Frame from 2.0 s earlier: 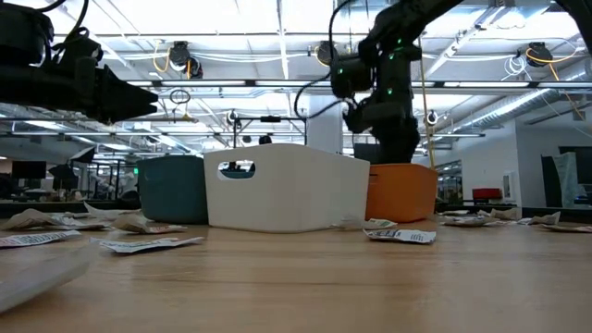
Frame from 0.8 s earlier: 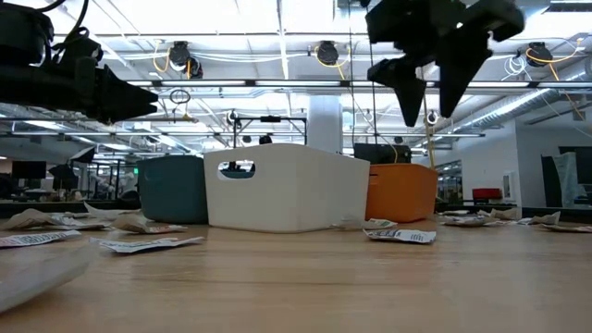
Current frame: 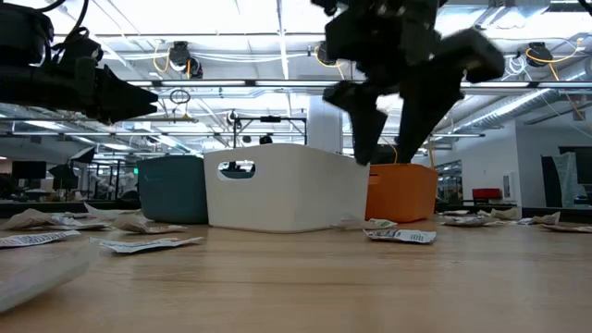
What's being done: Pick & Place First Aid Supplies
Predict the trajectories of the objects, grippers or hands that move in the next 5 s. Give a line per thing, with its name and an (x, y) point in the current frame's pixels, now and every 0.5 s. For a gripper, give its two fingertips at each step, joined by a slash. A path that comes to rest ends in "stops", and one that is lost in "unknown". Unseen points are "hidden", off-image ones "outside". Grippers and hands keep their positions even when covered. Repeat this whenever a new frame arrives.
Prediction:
white packet with green print: (365, 223) (365, 223) (371, 220) (377, 207) (394, 150) (393, 127) (382, 134) (377, 144) (375, 173) hidden hidden
robot's right gripper: (399, 166)/(364, 165) (379, 224)/(353, 213) (358, 221)/(350, 217) (367, 224)/(367, 224) (388, 149)/(388, 149) (387, 116)/(387, 116) (375, 127)/(375, 127) (369, 132)/(369, 132) (372, 170)/(372, 170) (367, 183)/(372, 180) (365, 184)/(374, 179)

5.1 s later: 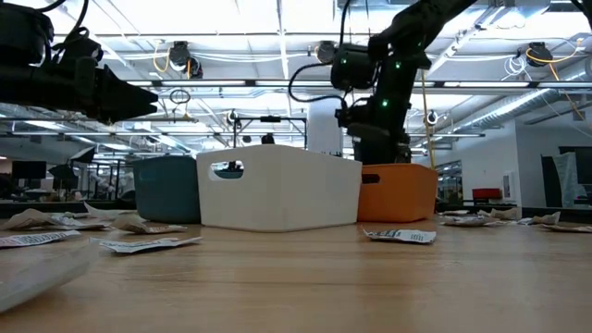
flat wrapped bandage: (568, 228) (568, 228) (568, 228) (568, 228) (568, 228) (568, 228) (568, 228) (554, 208) (510, 167) (450, 142) (374, 144)
robot's right gripper: (365, 179)/(373, 174) (379, 150)/(384, 149) (425, 129)/(423, 130) (485, 129)/(477, 133) (551, 145)/(536, 150) (575, 194)/(555, 191) (563, 229)/(544, 222) (551, 222)/(550, 221) (489, 143)/(489, 143) (450, 134)/(450, 134) (373, 141)/(373, 141)

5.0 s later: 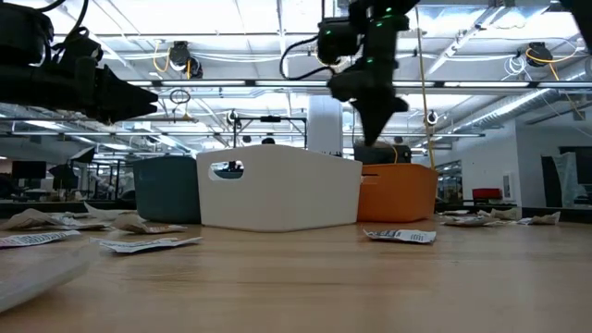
robot's right gripper: (373, 141)/(373, 141) (329, 154)/(329, 154) (322, 183)/(322, 183) (320, 188)/(323, 187) (324, 168)/(333, 166) (359, 150)/(366, 149) (418, 148)/(428, 146) (474, 162)/(483, 156) (476, 187)/(483, 179) (482, 199)/(488, 191) (489, 201)/(489, 200)

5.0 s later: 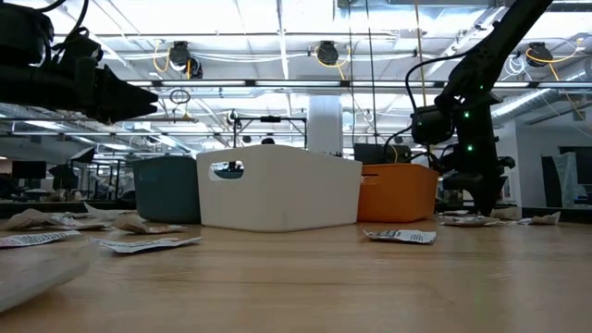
flat wrapped bandage: (494, 214) (500, 196) (498, 168) (471, 148) (408, 138) (354, 133) (335, 151) hidden hidden hidden hidden
robot's right gripper: (489, 201)/(489, 200) (490, 176)/(490, 176) (478, 138)/(478, 138) (474, 132)/(474, 132) (405, 123)/(405, 123) (344, 120)/(344, 120) (321, 149)/(321, 149) (328, 179)/(328, 179) (311, 180)/(318, 178) (330, 131)/(346, 131) (363, 114)/(383, 116)

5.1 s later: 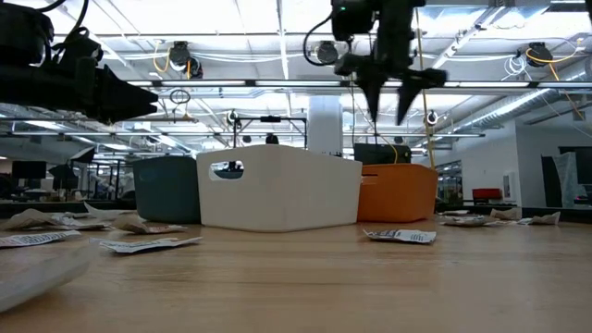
small white packet: hidden hidden hidden hidden hidden hidden hidden hidden hidden (536, 136) (426, 102)
robot's right gripper: (377, 117)/(398, 119) (473, 118)/(506, 116) outside outside outside outside outside outside outside (524, 107)/(524, 107) (430, 93)/(430, 93)

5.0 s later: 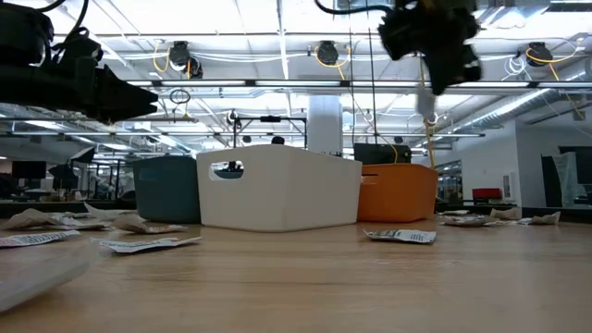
small white packet: (426, 102) (331, 101) (273, 100) hidden hidden hidden hidden hidden hidden hidden hidden
robot's right gripper: (430, 93)/(430, 93) (338, 101)/(338, 101) (260, 113)/(260, 113) (242, 167)/(242, 167) (236, 161)/(247, 168) (284, 130)/(294, 140) (345, 131)/(350, 138) (419, 135)/(428, 137) (471, 145)/(489, 145) (531, 180)/(555, 176) (532, 209)/(557, 206)

